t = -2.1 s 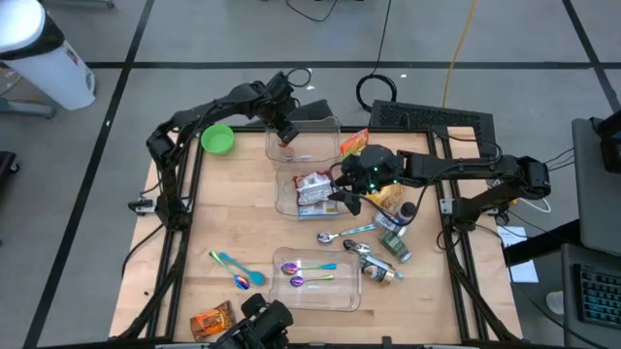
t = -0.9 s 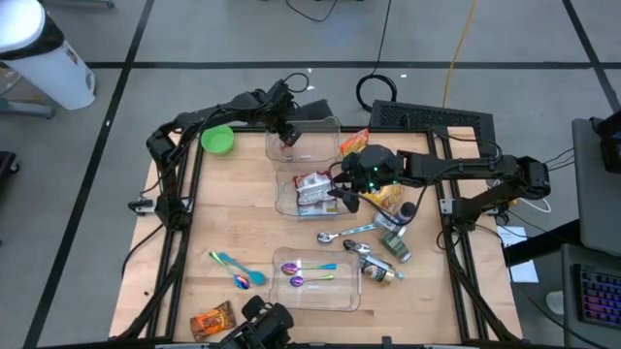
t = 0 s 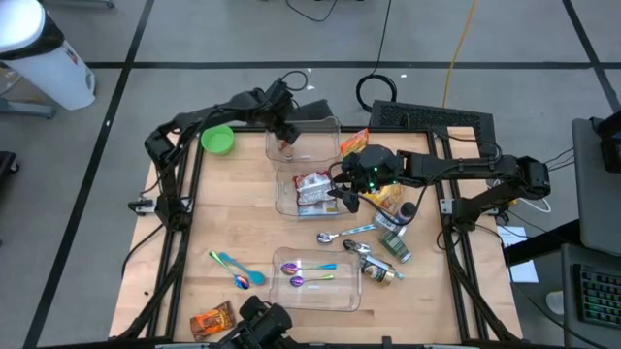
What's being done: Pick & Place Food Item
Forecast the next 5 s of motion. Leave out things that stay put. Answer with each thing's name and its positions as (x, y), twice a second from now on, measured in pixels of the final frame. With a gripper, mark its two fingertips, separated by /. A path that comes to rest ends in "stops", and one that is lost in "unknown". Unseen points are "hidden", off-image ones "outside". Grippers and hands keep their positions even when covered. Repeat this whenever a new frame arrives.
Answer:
robot's left gripper: (280, 124)/(293, 134) (270, 92)/(281, 102) (223, 102)/(231, 114) (234, 158)/(235, 166) (262, 187)/(260, 196) (292, 213)/(289, 229) (326, 203)/(328, 220) (334, 151)/(336, 165) (345, 167)/(348, 179) (343, 166)/(345, 178) (341, 165)/(343, 177)
robot's right gripper: (327, 192)/(331, 182) (327, 192)/(331, 182) (324, 190)/(328, 181) (317, 186)/(322, 178) (309, 192)/(313, 183) (340, 161)/(345, 148) (365, 176)/(372, 165) (372, 151)/(378, 142) (368, 138)/(373, 131) (360, 130)/(366, 126) (362, 129)/(369, 126)

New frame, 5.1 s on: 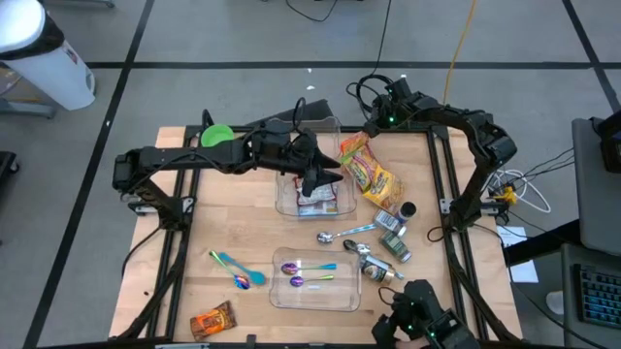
orange snack bag: (354, 143) (354, 143) (356, 139) (355, 136) (352, 133) (349, 130) (349, 133) (345, 136) (346, 137) (344, 142) (331, 152)
robot's left gripper: (340, 166)/(342, 178) (340, 166)/(342, 178) (340, 166)/(343, 177) (340, 162)/(343, 174) (334, 153)/(339, 164) (325, 148)/(332, 161) (321, 143)/(330, 156) (324, 134)/(333, 147) (328, 143)/(331, 147) (329, 153)/(330, 153) (315, 158)/(315, 158)
robot's right gripper: (362, 129)/(369, 126) (360, 134)/(366, 132) (363, 132)/(363, 132) (369, 111)/(369, 111) (370, 117)/(370, 117) (361, 115)/(361, 115) (360, 114)/(360, 114) (356, 119)/(356, 119) (355, 121)/(355, 121) (355, 123)/(355, 123) (351, 140)/(351, 140)

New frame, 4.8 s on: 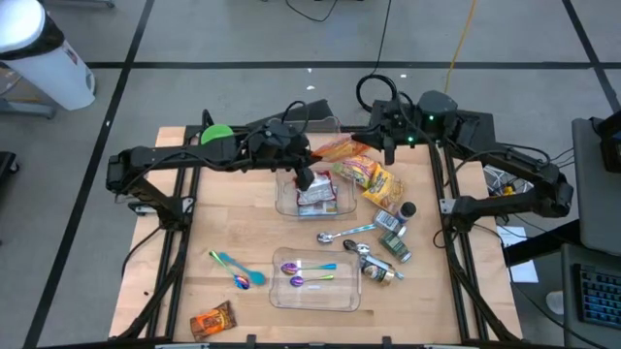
orange snack bag: (341, 148) (316, 158) (314, 161) (311, 173) (310, 178) (311, 177) (312, 177) (314, 177) (313, 171) (315, 167) (320, 170)
robot's left gripper: (321, 157)/(321, 158) (302, 153)/(302, 153) (304, 151)/(304, 151) (308, 161)/(308, 161) (309, 159)/(309, 159) (310, 157)/(310, 157) (311, 158)/(311, 158) (315, 158)/(315, 159) (314, 152)/(315, 157) (304, 139)/(306, 145) (315, 142)/(317, 146)
robot's right gripper: (352, 136)/(352, 136) (351, 138)/(351, 135) (342, 146)/(338, 142) (334, 151)/(328, 150) (334, 155)/(325, 155) (335, 151)/(325, 150) (335, 149)/(328, 149) (328, 150)/(328, 150) (329, 153)/(329, 153) (336, 145)/(336, 145) (332, 157)/(332, 157)

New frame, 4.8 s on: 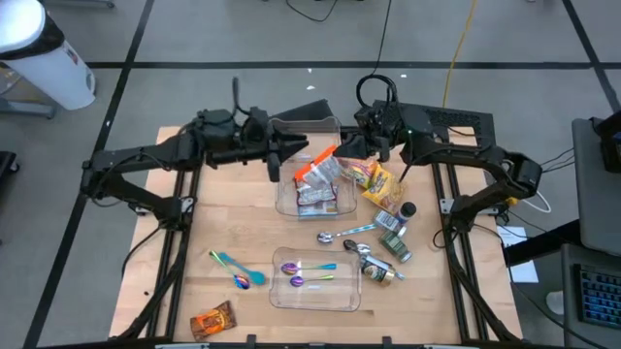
orange snack bag: (319, 170) (320, 172) (323, 174) (322, 174) (322, 175) (321, 173) (316, 167) (314, 161) (312, 154) (314, 149) (321, 151)
robot's left gripper: (308, 138)/(310, 143) (324, 143)/(325, 148) (322, 146)/(322, 149) (318, 154)/(321, 164) (323, 166)/(325, 173) (324, 169)/(324, 169) (318, 159)/(318, 160) (309, 150)/(309, 150) (308, 146)/(308, 146) (307, 140)/(307, 140) (317, 142)/(317, 142)
robot's right gripper: (333, 153)/(333, 153) (332, 158)/(332, 158) (333, 160)/(333, 160) (333, 160)/(333, 160) (331, 161)/(331, 161) (332, 160)/(331, 159) (337, 152)/(331, 148) (345, 144)/(338, 140) (344, 154)/(337, 148) stops

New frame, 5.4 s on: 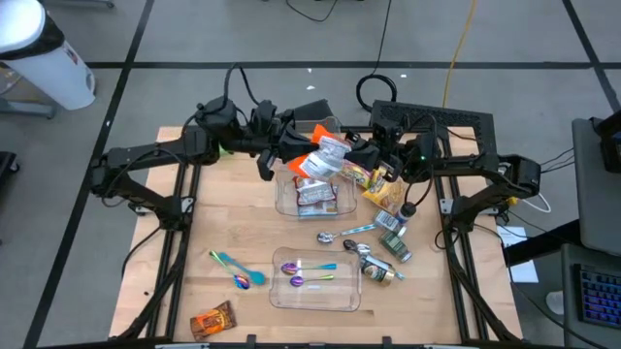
orange snack bag: (320, 156) (320, 164) (320, 173) (319, 181) (316, 186) (317, 190) (315, 193) (314, 196) stops
robot's left gripper: (319, 146)/(319, 146) (317, 157)/(317, 157) (311, 168)/(311, 168) (313, 173)/(313, 173) (312, 177)/(312, 177) (311, 182)/(311, 182) (308, 187)/(308, 187) (306, 190)/(306, 190) (310, 194)/(311, 195) stops
robot's right gripper: (344, 155)/(344, 154) (340, 163)/(340, 162) (332, 170)/(332, 170) (333, 173)/(333, 173) (331, 179)/(331, 179) (331, 179)/(331, 179) (328, 183)/(328, 183) (324, 189)/(324, 189) stops

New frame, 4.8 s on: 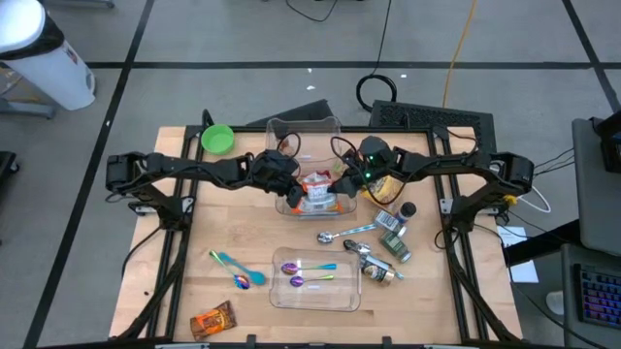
robot's left gripper: (309, 191)/(310, 193) (306, 191)/(310, 197) (296, 187)/(300, 192) (303, 176)/(305, 182) (310, 189)/(313, 194) (310, 199)/(314, 204) (311, 160)/(313, 167) (244, 157)/(244, 165) (259, 176)/(257, 181) (278, 203)/(276, 211) (279, 222)/(272, 227)
robot's right gripper: (326, 190)/(328, 187) (326, 188)/(328, 185) (328, 183)/(330, 179) (324, 201)/(323, 196) (326, 201)/(326, 198) (323, 193)/(323, 191) (333, 168)/(332, 165) (363, 163)/(363, 160) (375, 176)/(373, 174) (366, 193)/(364, 191) (333, 231)/(332, 228)

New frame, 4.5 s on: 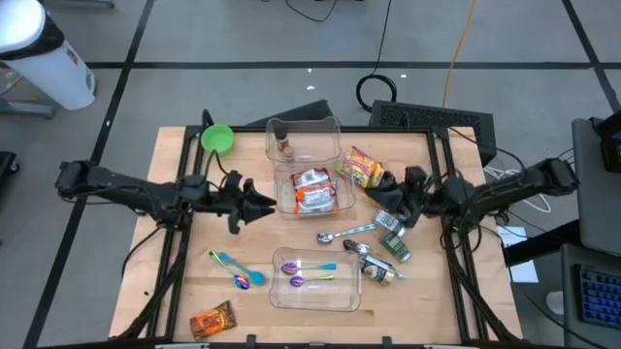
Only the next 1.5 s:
robot's left gripper: (278, 203)/(276, 211) (279, 222)/(272, 227) (270, 228)/(262, 237) (276, 210)/(270, 219)
robot's right gripper: (366, 193)/(364, 191) (333, 231)/(332, 228) (338, 245)/(338, 241) (349, 241)/(348, 231)

